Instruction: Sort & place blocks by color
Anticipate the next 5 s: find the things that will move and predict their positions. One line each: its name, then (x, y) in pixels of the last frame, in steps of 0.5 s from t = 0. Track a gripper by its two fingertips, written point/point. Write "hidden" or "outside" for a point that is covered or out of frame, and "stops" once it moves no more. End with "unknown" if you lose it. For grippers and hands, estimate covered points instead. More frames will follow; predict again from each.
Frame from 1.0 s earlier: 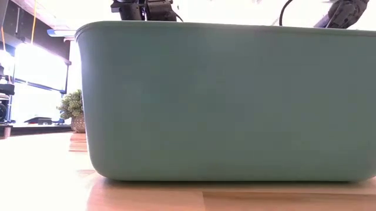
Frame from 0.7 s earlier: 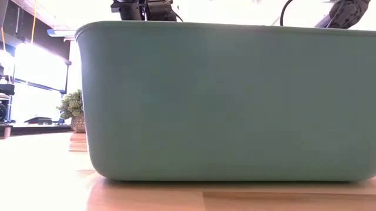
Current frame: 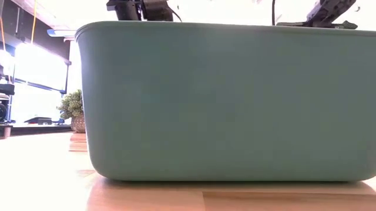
left gripper: (146, 100)/(160, 100) (136, 86)/(150, 83) (128, 77)/(139, 71) (119, 66)/(131, 60) (113, 60)/(123, 49) (106, 53)/(116, 36) (100, 52)/(108, 30) (99, 60)/(102, 37) (99, 60)/(103, 38) stops
right gripper: (279, 114)/(297, 114) (272, 84)/(289, 85) (249, 53)/(264, 57) (227, 35)/(243, 43) (234, 60)/(250, 67) (227, 51)/(247, 58) (216, 30)/(235, 38) outside outside (294, 10)/(314, 0) (299, 41)/(307, 27)

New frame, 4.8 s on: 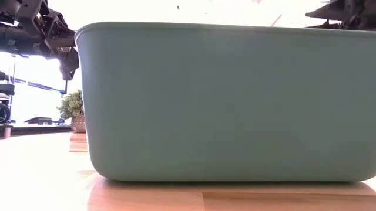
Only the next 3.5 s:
right gripper: (298, 29)/(305, 15) (301, 59)/(311, 46) stops

